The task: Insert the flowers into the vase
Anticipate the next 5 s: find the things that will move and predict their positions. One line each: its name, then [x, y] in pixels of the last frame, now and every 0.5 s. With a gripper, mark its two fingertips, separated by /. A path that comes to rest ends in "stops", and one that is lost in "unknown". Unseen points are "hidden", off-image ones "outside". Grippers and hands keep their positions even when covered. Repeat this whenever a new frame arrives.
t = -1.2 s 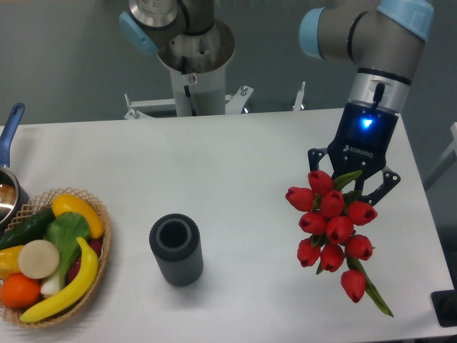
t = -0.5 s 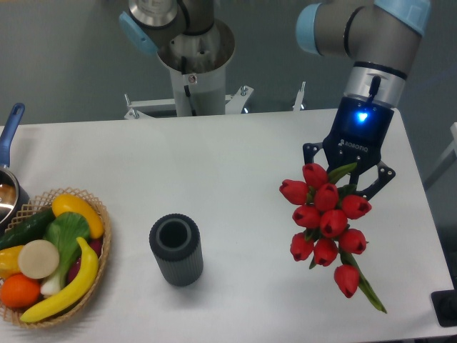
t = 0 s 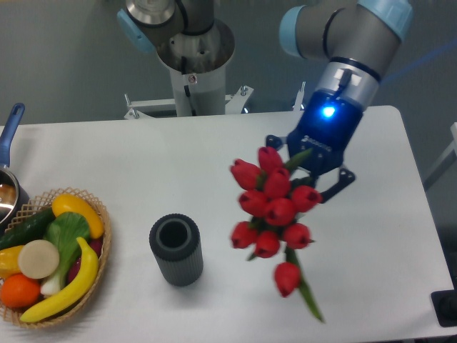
red tulip bouquet: [276, 213] [210, 182] [160, 165] [143, 170] [147, 189] [158, 213] [167, 228] [171, 235] [175, 235] stops
gripper: [291, 223]/[268, 211] [212, 198]/[193, 180] [165, 191]/[151, 173] [149, 194]/[137, 175] [154, 207]/[142, 188] [164, 227]/[152, 208] [174, 239]/[162, 221] [177, 243]/[165, 226] [188, 251]/[163, 215] [206, 247]/[176, 211] [253, 215]/[215, 190]

